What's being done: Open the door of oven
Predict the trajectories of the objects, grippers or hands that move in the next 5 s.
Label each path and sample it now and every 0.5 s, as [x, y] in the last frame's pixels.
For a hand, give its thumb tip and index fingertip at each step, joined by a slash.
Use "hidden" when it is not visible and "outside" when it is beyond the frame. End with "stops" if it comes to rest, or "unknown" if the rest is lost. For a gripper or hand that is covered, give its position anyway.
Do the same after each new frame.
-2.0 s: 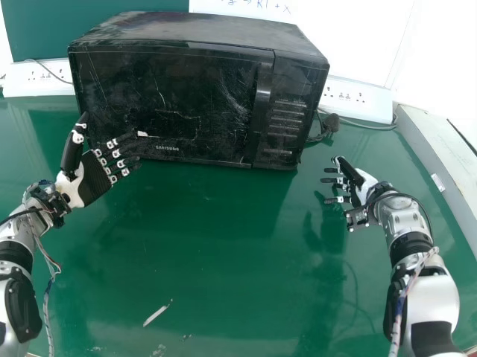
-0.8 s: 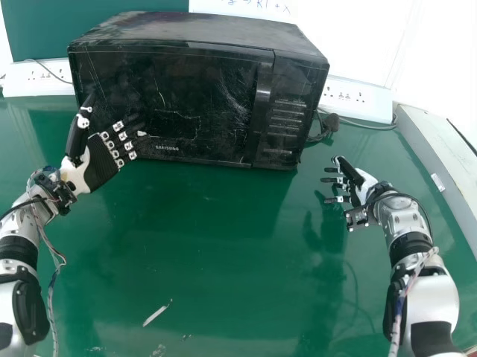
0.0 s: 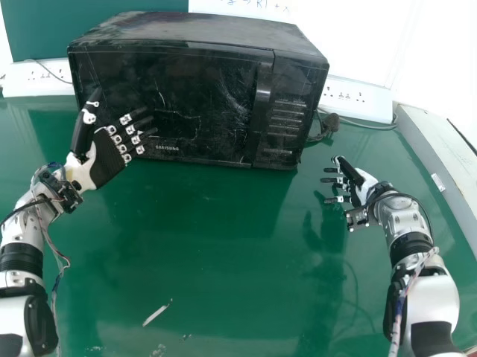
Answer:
left robot hand: [99, 89]/[146, 109] [115, 90]/[160, 111] [122, 79]/[166, 101] [128, 75]/[174, 97] [143, 78]/[185, 100] [158, 81]/[195, 103] [170, 80]/[203, 102] [179, 78]/[209, 102] [189, 77]/[217, 103] [200, 76]/[227, 104] [210, 75]/[235, 103]

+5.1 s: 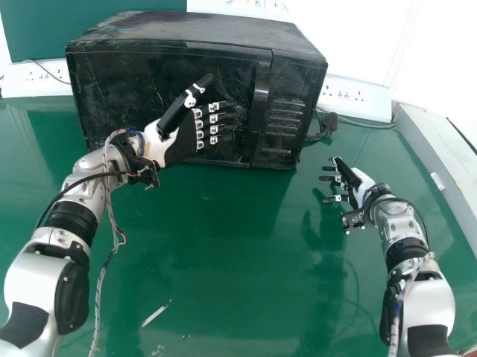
left robot hand: [212, 74]/[237, 103] [220, 71]/[242, 100] [224, 78]/[240, 108] [234, 80]/[247, 109] [244, 82]/[253, 110] [253, 81]/[258, 109] [257, 83]/[262, 111] [261, 86]/[265, 113] [263, 85]/[267, 115] [266, 85]/[269, 116] [268, 86]/[271, 118]

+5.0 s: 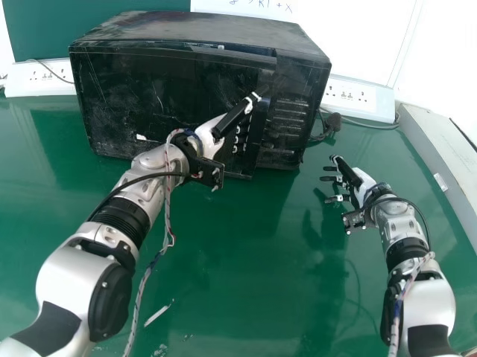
black microwave oven door: [173, 109] [172, 110] [171, 111] [171, 111] [170, 112] [167, 114] [165, 117] [160, 122] [158, 126] [156, 131] [153, 133]
left robot hand: [268, 86]/[271, 118] [266, 88]/[271, 122] [264, 88]/[271, 126] [262, 89]/[271, 128] [259, 90]/[269, 130] [256, 95]/[267, 137] [248, 99]/[261, 146] [235, 105]/[254, 154] [220, 111]/[243, 164] [214, 118]/[234, 176] [206, 124]/[226, 182]

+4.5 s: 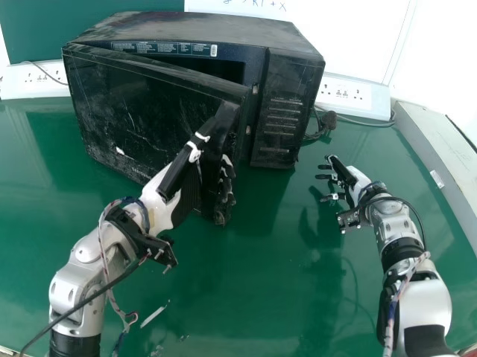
black microwave oven door: [156, 131] [153, 133] [150, 136] [148, 138] [144, 141] [138, 145] [136, 148] [134, 150] [124, 152] [116, 155] [91, 155]
left robot hand: [214, 118]/[234, 176] [206, 124]/[226, 182] [197, 130]/[219, 189] [188, 136]/[211, 196] [175, 142]/[203, 199] [157, 144]/[178, 208] [146, 148]/[159, 213] [133, 152]/[139, 217] [107, 150]/[109, 219] [86, 152]/[83, 224] [41, 151]/[44, 223]

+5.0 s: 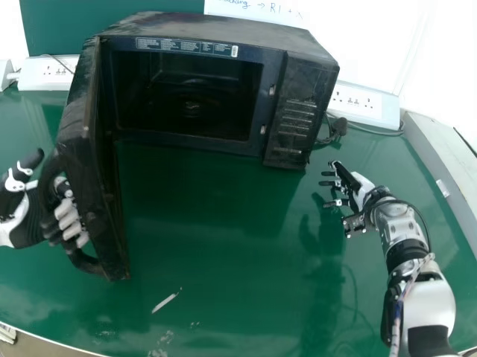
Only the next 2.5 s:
black microwave oven door: [91, 155] [79, 153] [67, 149] [55, 141] [50, 139] [55, 147]
left robot hand: [41, 151]/[44, 223] [15, 142]/[16, 198] [0, 136]/[0, 183] outside outside outside

